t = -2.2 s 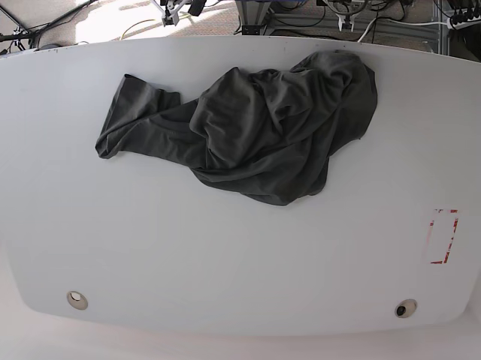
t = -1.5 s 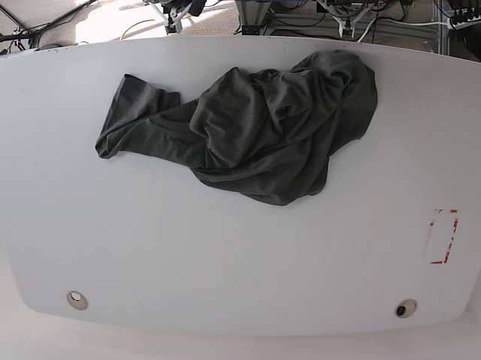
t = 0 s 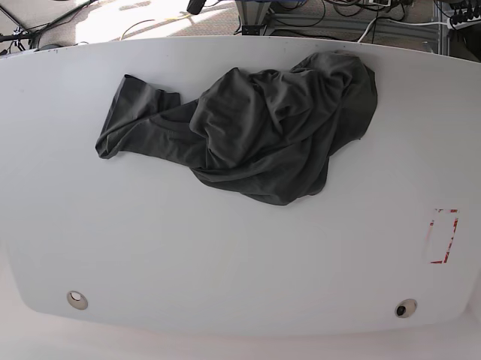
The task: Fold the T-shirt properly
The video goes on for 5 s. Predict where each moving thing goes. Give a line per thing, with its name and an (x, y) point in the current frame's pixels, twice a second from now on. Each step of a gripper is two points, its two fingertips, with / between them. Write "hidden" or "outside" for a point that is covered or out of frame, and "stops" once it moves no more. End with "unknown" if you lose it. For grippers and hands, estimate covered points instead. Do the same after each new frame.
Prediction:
dark grey T-shirt: (254, 127) (254, 127) (254, 127) (255, 128) (256, 129) (256, 130) (257, 130) (258, 130) (259, 129) (261, 127) (263, 131)
robot's left gripper: (386, 12)/(355, 5) (394, 44)/(363, 38) (402, 71)/(358, 64) (402, 78)/(357, 71) (415, 85)/(372, 81) (421, 91)/(378, 88) (453, 110)/(412, 116) (430, 106)/(395, 117) (402, 99)/(366, 105) (401, 92)/(367, 98) (383, 92)/(382, 92)
robot's right gripper: outside (176, 34)/(170, 35) (185, 77)/(157, 81) (171, 108)/(138, 114) (132, 122)/(103, 122) (125, 112)/(99, 108) (137, 110)/(125, 108) (138, 109)/(137, 109) stops

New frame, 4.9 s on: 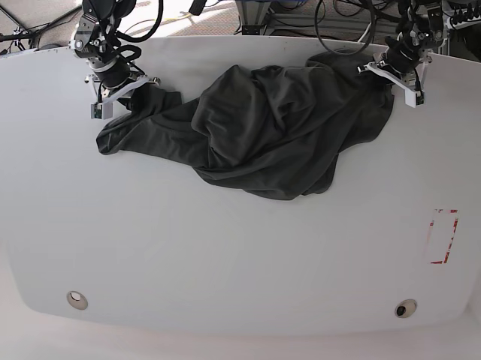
dark grey T-shirt: (263, 125) (264, 153) (265, 181) (276, 241) (278, 276) (288, 242) (277, 191) (271, 160) (279, 146) stops
robot's left gripper: (383, 91)/(382, 91) (398, 139)/(397, 139) (438, 206)/(437, 206) (466, 280)/(465, 280) outside outside (457, 181)/(457, 181) (442, 120)/(441, 120) (445, 107)/(444, 107) stops
robot's right gripper: (137, 109)/(136, 109) (124, 142)/(123, 142) (96, 199)/(95, 199) (88, 273)/(87, 273) (51, 348)/(50, 348) (67, 307)/(66, 307) (87, 207)/(86, 207) (109, 129)/(108, 129) (115, 109)/(114, 109) (120, 105)/(87, 105) (116, 116)/(84, 121)

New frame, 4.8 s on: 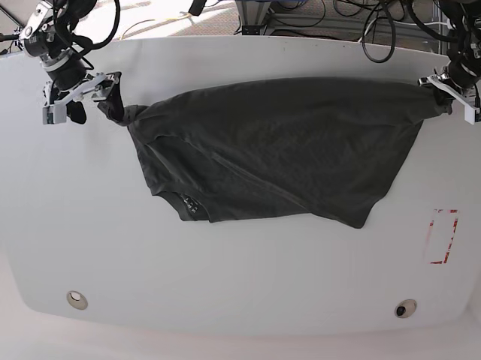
dark grey T-shirt: (279, 145) (276, 144) (274, 143) (274, 142) (274, 142) (274, 142) (274, 142) (272, 145) (268, 159) (269, 227) (254, 282)
robot's left gripper: (443, 107)/(442, 107) (442, 105)/(441, 105) (442, 104)/(441, 105) (442, 104)/(441, 104) (441, 104)/(440, 104) (441, 104)/(440, 104) (440, 103)/(439, 103) (435, 103)/(434, 103) (449, 145)/(448, 145) (471, 232)/(469, 232) outside
robot's right gripper: (116, 122)/(84, 122) (118, 127)/(87, 132) (135, 144)/(108, 147) (138, 158)/(113, 159) (158, 179)/(134, 180) (178, 181)/(153, 184) (171, 184)/(171, 184) (159, 181)/(158, 181) (147, 210)/(146, 211) (104, 288)/(103, 288) outside

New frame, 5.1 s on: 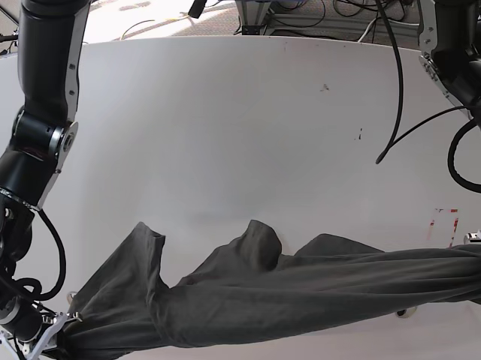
dark grey T-shirt: (250, 292) (273, 225) (278, 170) (287, 149) (291, 144) (292, 144) (292, 144) (293, 144) (294, 145) (308, 148) (299, 182)
robot's left gripper: outside (465, 215)/(464, 215) (457, 135)/(456, 135) (444, 115)/(426, 111) (452, 152)/(418, 141) (421, 215)/(390, 208) (385, 205)/(357, 200) (363, 205)/(336, 200) (352, 201)/(342, 200) (371, 203)/(370, 203) (402, 237)/(401, 236)
robot's right gripper: outside (84, 270)/(83, 270) (109, 176)/(108, 176) (127, 152)/(126, 152) (129, 154)/(129, 155) (134, 154)/(133, 155) (134, 155)/(133, 156) (134, 155)/(133, 156) (134, 155)/(133, 156) (134, 155)/(133, 156) (122, 203)/(121, 203)

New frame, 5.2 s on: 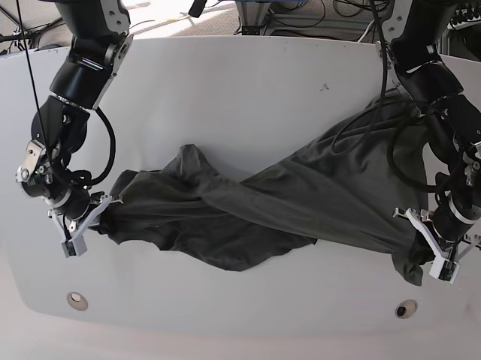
dark grey T-shirt: (295, 196) (296, 283) (286, 276) (280, 229) (276, 178) (278, 165) (280, 152) stops
robot's left gripper: (415, 267)/(413, 267) outside outside (461, 195)/(460, 195) (455, 124)/(454, 123) (451, 101)/(450, 101) (466, 110)/(436, 100) outside/(451, 170) outside/(460, 199) outside/(467, 212) (467, 203)/(445, 212)
robot's right gripper: (111, 231)/(110, 231) (77, 316)/(76, 316) (71, 307)/(70, 307) (93, 204)/(93, 204) (115, 135)/(114, 135) (108, 111)/(107, 111) (120, 128)/(95, 130) (125, 191)/(102, 190) (135, 211)/(114, 208) (151, 207)/(134, 205) (151, 205)/(141, 203)

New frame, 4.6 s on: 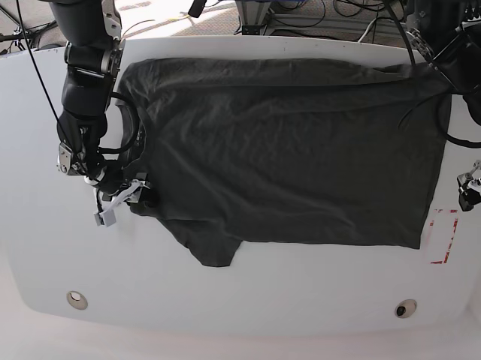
dark grey T-shirt: (280, 152) (280, 152) (280, 152) (280, 152) (280, 152) (280, 151) (272, 194) (271, 282) (270, 295) (264, 250) (257, 204)
robot's left gripper: outside/(468, 213) (462, 203)/(440, 213) (442, 204)/(421, 215) (435, 207)/(412, 215) (410, 214)/(398, 218) (408, 213)/(408, 213) (423, 262)/(423, 262) (478, 358)/(477, 358) outside (459, 271)/(458, 271) (443, 177)/(443, 177)
robot's right gripper: (154, 206)/(139, 204) (149, 203)/(143, 202) (147, 202)/(144, 201) (147, 202)/(144, 202) (147, 202)/(144, 202) (145, 205)/(143, 204) (117, 252)/(116, 252) (66, 350)/(64, 351) outside (66, 259)/(66, 259) (90, 168)/(89, 168)

